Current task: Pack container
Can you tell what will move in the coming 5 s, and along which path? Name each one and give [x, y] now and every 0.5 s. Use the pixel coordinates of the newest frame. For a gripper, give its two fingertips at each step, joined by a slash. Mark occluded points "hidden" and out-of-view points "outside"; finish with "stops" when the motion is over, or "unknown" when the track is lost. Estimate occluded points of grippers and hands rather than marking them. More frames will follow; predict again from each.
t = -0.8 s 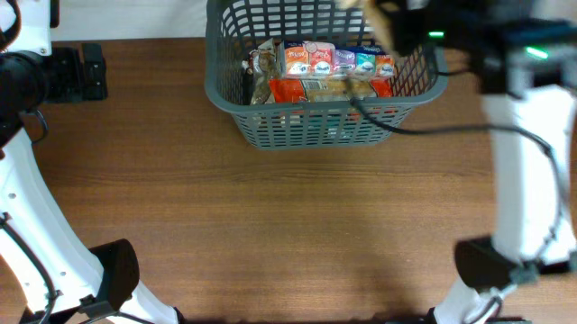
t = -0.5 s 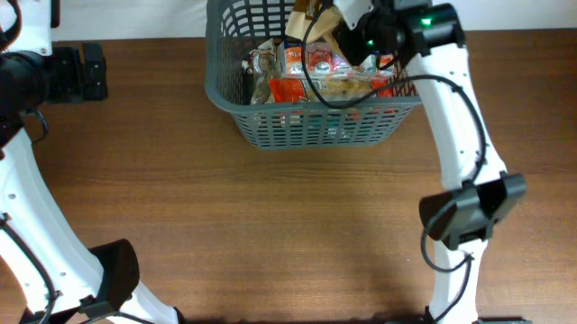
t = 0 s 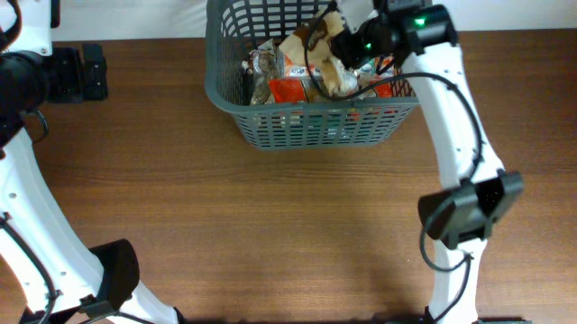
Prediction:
tan and brown snack pouch: [323, 55] [363, 70] [371, 73] stops
robot's left gripper: [34, 61]/[104, 62] [34, 61]/[104, 62] [34, 61]/[104, 62] [34, 61]/[104, 62] [34, 61]/[104, 62] [34, 61]/[104, 62] [34, 61]/[104, 62] [34, 61]/[104, 62] [35, 65]/[105, 65] [93, 139]/[164, 151] [152, 212]/[203, 220]
robot's right gripper: [335, 47]/[359, 29] [537, 37]/outside [571, 71]/outside [564, 68]/outside [554, 63]/outside [457, 128]/[528, 108] [407, 209]/[457, 195] [400, 214]/[446, 201] stops

